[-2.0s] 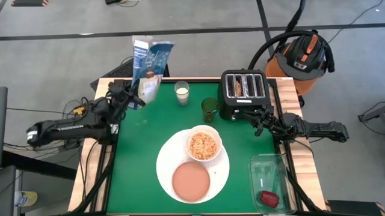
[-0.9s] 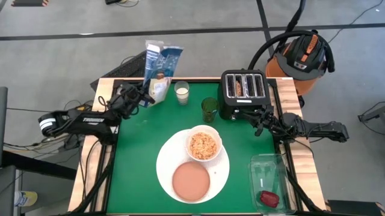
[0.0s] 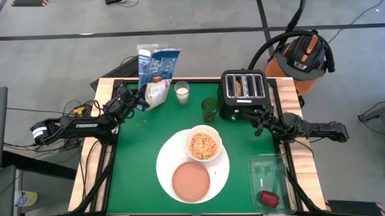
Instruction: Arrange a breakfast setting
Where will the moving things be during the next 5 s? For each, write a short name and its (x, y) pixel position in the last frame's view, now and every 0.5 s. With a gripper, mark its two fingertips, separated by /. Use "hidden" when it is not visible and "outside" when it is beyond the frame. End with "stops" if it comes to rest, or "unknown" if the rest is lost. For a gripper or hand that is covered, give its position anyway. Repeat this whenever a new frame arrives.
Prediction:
robot's left gripper: (147, 85)/(147, 85) (148, 91)/(150, 92) (150, 95)/(154, 97) (147, 98)/(153, 101) (146, 103)/(150, 107) (147, 106)/(149, 111) (148, 112)/(149, 118) (144, 113)/(139, 121) (133, 101)/(129, 113) (142, 85)/(141, 97) (138, 73)/(140, 84)

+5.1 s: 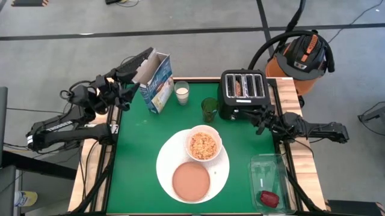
robot's left gripper: (137, 72)/(139, 82) (137, 70)/(140, 79) (139, 71)/(141, 81) (139, 71)/(141, 81) (139, 72)/(142, 81) (141, 75)/(143, 85) (146, 79)/(148, 90) stops
robot's right gripper: (243, 112)/(243, 110) (243, 113)/(243, 111) (255, 104)/(255, 100) (280, 92)/(278, 85) (255, 79)/(259, 73) (240, 70)/(246, 68) (230, 77)/(237, 76) (231, 86)/(238, 85) (232, 89)/(238, 88) (237, 88)/(242, 87) (233, 86)/(240, 85)

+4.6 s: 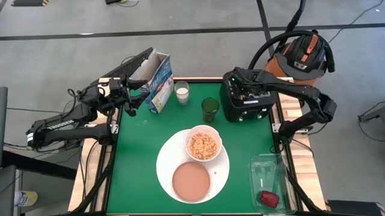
bagel half: hidden (243, 90) (243, 90) (243, 90) (243, 90) (243, 89) (243, 87) (243, 85) (237, 103) (226, 134) (212, 159)
robot's right gripper: (237, 88)/(242, 87) (233, 87)/(241, 85) (236, 89)/(244, 88) (238, 89)/(245, 87) (238, 89)/(243, 88) (239, 90)/(241, 89) (243, 83)/(246, 82) (248, 76)/(251, 75) (246, 95)/(248, 94) (230, 131)/(232, 129) (216, 157)/(218, 156)

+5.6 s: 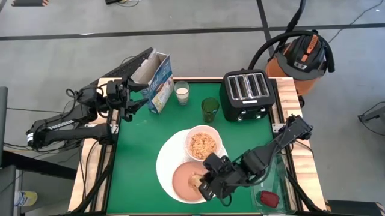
bagel half: (197, 183) (194, 187) (192, 189) (192, 186) (190, 188) stops
robot's left gripper: (148, 86)/(148, 98) (149, 93)/(146, 105) (150, 94)/(146, 106) (150, 94)/(146, 106) (150, 94)/(146, 107) (142, 96)/(140, 107) (133, 100)/(134, 111) (139, 102)/(141, 112) (144, 105)/(148, 113) stops
robot's right gripper: (201, 182)/(203, 179) (192, 188)/(194, 186) (194, 191)/(197, 190) (192, 186)/(195, 184) (191, 186)/(197, 182) (190, 174)/(196, 169) (206, 140)/(212, 134) (222, 119)/(228, 114) (228, 117)/(234, 112) (240, 115)/(245, 109) (249, 116)/(253, 110)

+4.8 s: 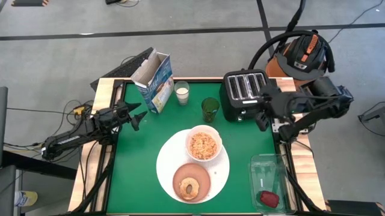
red apple: (269, 199) (269, 199) (269, 199) (269, 199) (269, 199) (269, 199) (269, 199) (269, 199) (267, 198) (263, 189) (256, 177)
robot's right gripper: (247, 115)/(251, 109) (248, 115)/(252, 109) (250, 117)/(254, 109) (269, 152)/(272, 140) (279, 169)/(280, 154) (279, 191)/(281, 174) (272, 202)/(274, 185) (270, 208)/(272, 191) (268, 207)/(271, 191) (271, 206)/(272, 193) (256, 186)/(256, 174)

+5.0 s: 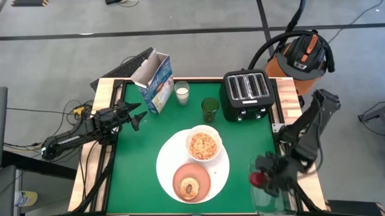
red apple: (259, 179) (222, 154) (204, 161) (202, 171) (201, 176) stops
robot's right gripper: (258, 188)/(259, 176) (220, 159)/(220, 148) (204, 170)/(204, 159) (198, 179)/(200, 170) (198, 183)/(202, 174) (200, 182)/(204, 173) (199, 182)/(203, 173) (199, 182)/(203, 172) (198, 183)/(203, 171) (201, 178)/(205, 167) (206, 140)/(210, 130)

